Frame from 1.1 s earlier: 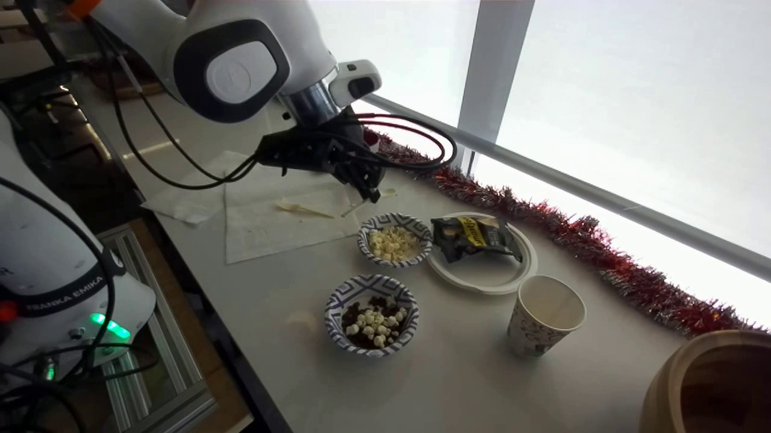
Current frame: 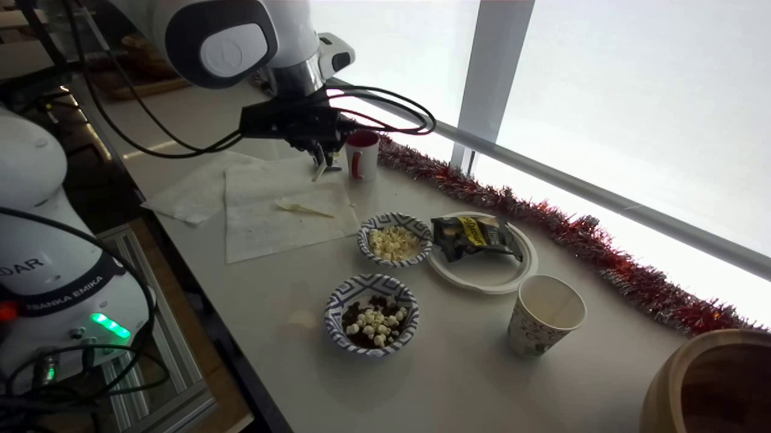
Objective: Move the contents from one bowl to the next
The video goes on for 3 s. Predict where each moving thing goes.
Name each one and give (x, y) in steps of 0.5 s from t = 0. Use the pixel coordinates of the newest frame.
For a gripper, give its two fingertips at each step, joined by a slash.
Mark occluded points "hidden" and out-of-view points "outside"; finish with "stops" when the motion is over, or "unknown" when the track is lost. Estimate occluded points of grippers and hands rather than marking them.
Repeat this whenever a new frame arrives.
cream plastic utensil: (325, 166) (312, 169) (309, 173) (311, 182) (314, 192) stops
gripper: (330, 163)/(324, 163) (318, 168)/(312, 168) (313, 169)/(308, 169) (315, 176)/(310, 177) (318, 181)/(302, 183) (327, 188)/(290, 190) (317, 200)/(272, 191)

